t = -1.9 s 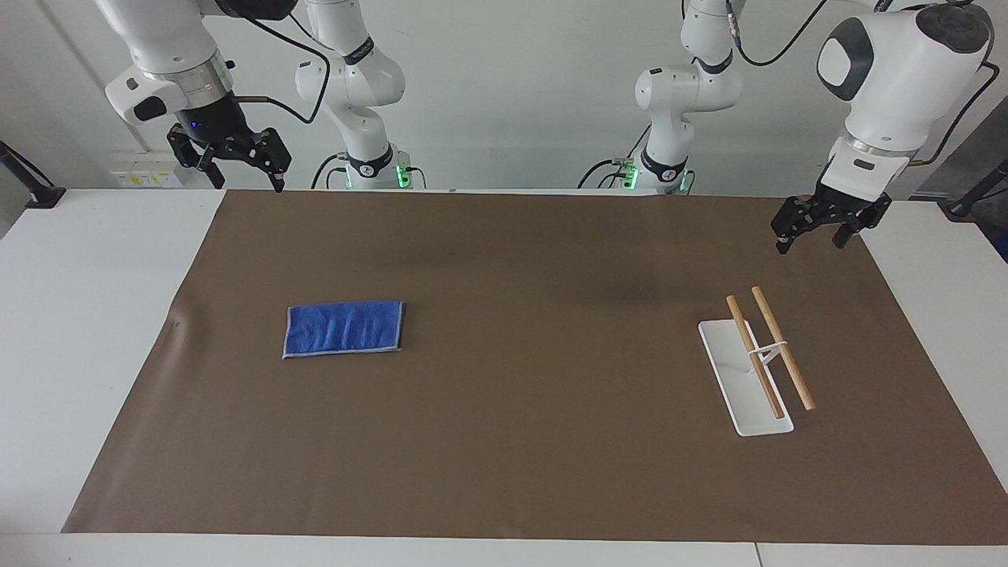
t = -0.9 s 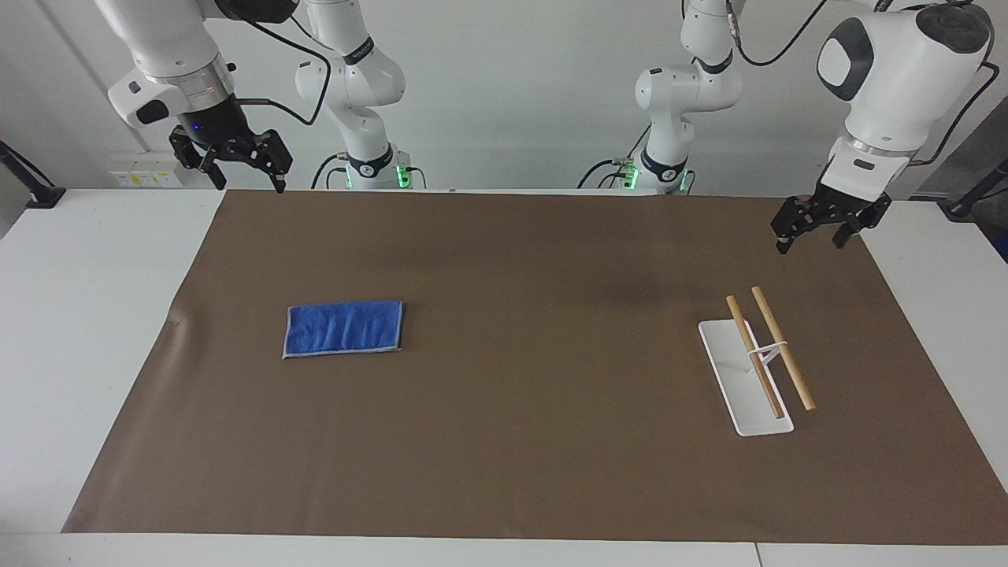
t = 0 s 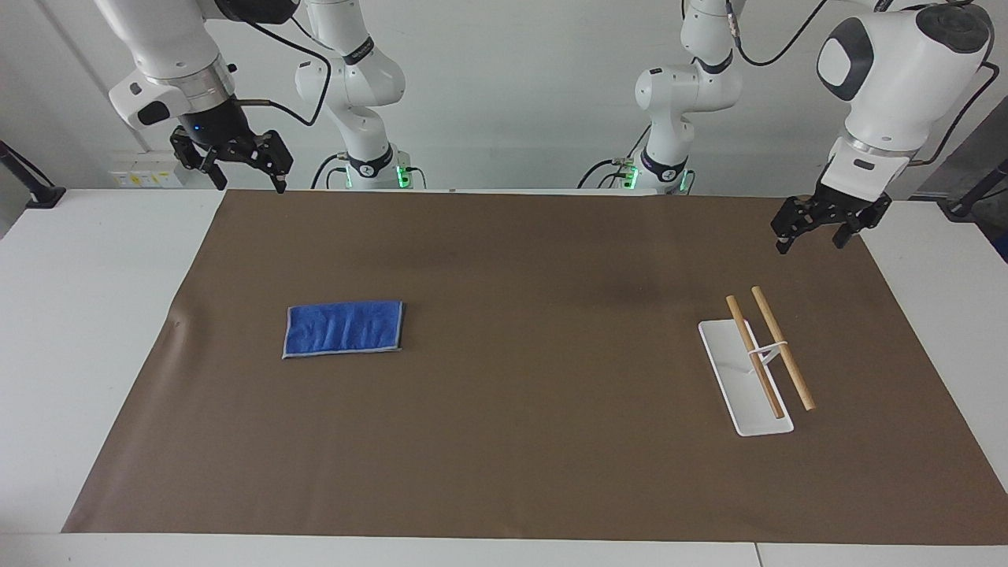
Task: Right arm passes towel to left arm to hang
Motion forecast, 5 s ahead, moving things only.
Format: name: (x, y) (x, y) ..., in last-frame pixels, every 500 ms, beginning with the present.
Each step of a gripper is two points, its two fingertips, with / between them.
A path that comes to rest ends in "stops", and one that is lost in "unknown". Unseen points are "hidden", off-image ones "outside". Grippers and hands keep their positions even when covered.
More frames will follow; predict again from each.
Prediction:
blue towel: (343, 328) (343, 328) (343, 328) (343, 328) (343, 328) (343, 328) (343, 328) (344, 328) (345, 329) (348, 334) (369, 327)
robot's right gripper: (224, 186)/(280, 189) (228, 187)/(283, 191) (237, 223)/(291, 224) (282, 282)/(331, 278) (302, 316)/(346, 310) (300, 323)/(344, 319) (308, 332)/(350, 326) (310, 331)/(351, 324) (323, 332)/(340, 329) (330, 330)/(332, 330) (345, 316)/(347, 316)

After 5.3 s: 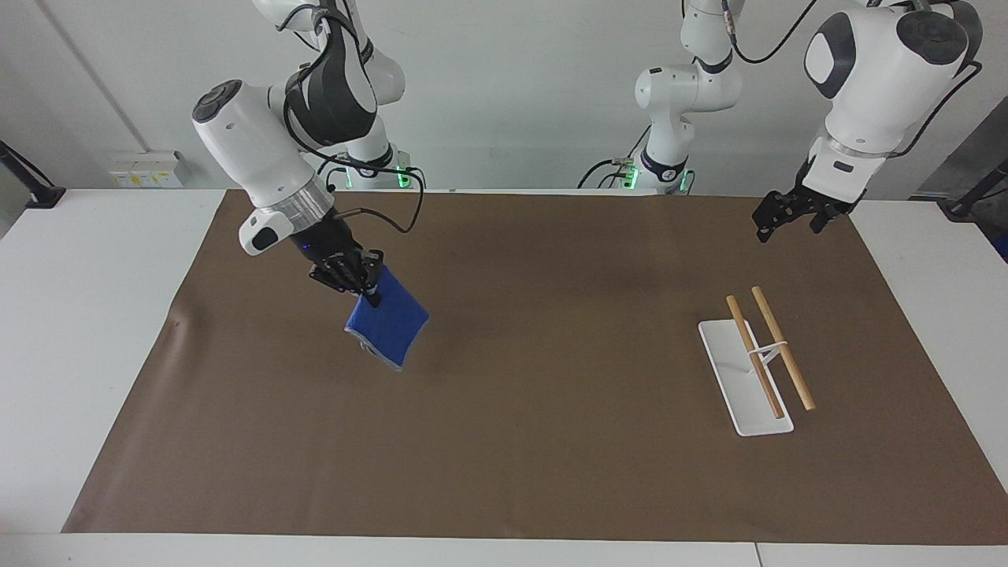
blue towel: (386, 318) (450, 292) (538, 282) (566, 280) (573, 274) (575, 277) (591, 290) (638, 308) (712, 317) (773, 323) (797, 317)
robot's left gripper: (765, 238)/(814, 230) (754, 267)/(780, 247) (705, 287)/(708, 266) (639, 284)/(628, 263) (614, 287)/(607, 266) (609, 288)/(608, 278) (617, 288)/(617, 288) (674, 305)/(674, 304) (758, 318)/(757, 317) (820, 318)/(820, 317) (857, 315)/(857, 314)
robot's right gripper: (373, 305)/(375, 304) (434, 286)/(435, 286) (523, 278)/(523, 279) (549, 278)/(549, 279) (560, 272)/(560, 273) (558, 273)/(558, 274) (558, 274)/(558, 274) (524, 283)/(538, 292) (425, 314)/(469, 316) (352, 282)/(401, 286) (305, 237)/(357, 242)

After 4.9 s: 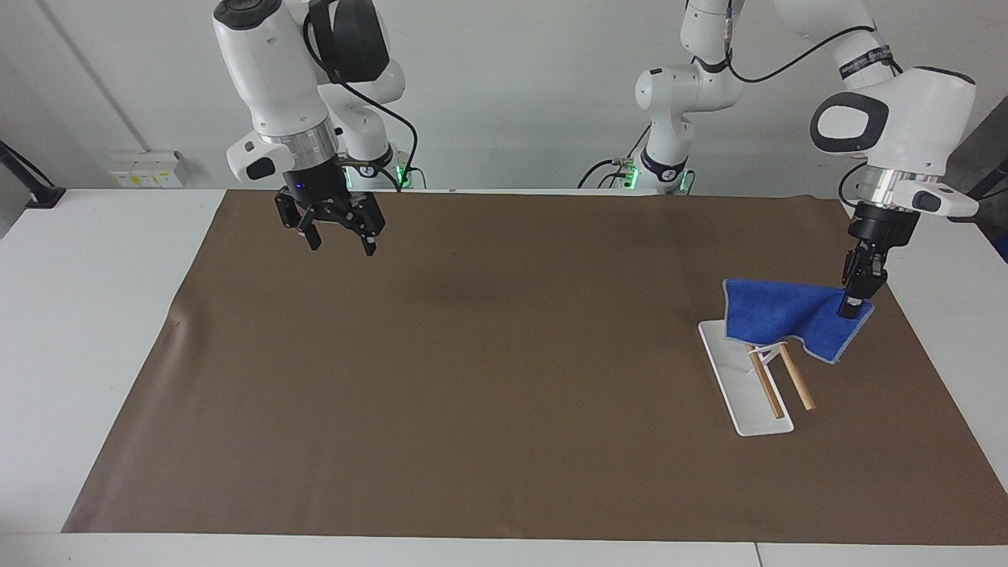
blue towel: (795, 317) (797, 321) (790, 332) (783, 352) (777, 369) (779, 370) (788, 368) (804, 362) (794, 359) (771, 365) (769, 365)
robot's left gripper: (849, 316)/(849, 315) (853, 315)/(853, 315) (825, 323)/(825, 322) (824, 355)/(824, 355) (813, 368)/(813, 368) (811, 371)/(811, 371) (843, 367)/(843, 367) (863, 359)/(863, 358) (854, 351)/(854, 346) (853, 354)/(853, 330) (832, 356)/(838, 332)
robot's right gripper: (318, 247)/(369, 252) (258, 223)/(313, 229) (211, 194)/(265, 201) stops

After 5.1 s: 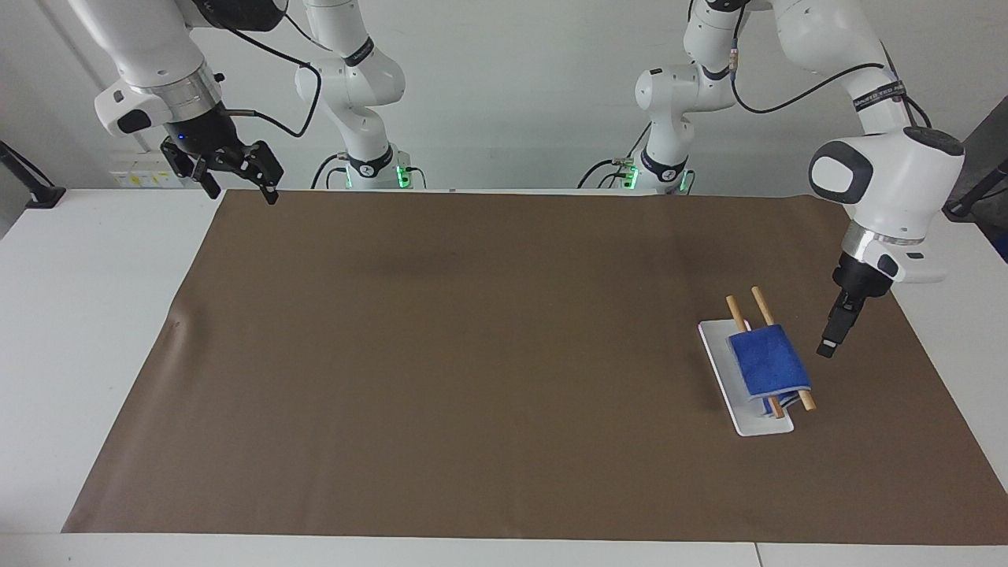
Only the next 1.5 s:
robot's left gripper: (827, 353)/(838, 329) (815, 324)/(843, 298) (766, 260)/(812, 245) (780, 204)/(836, 198)

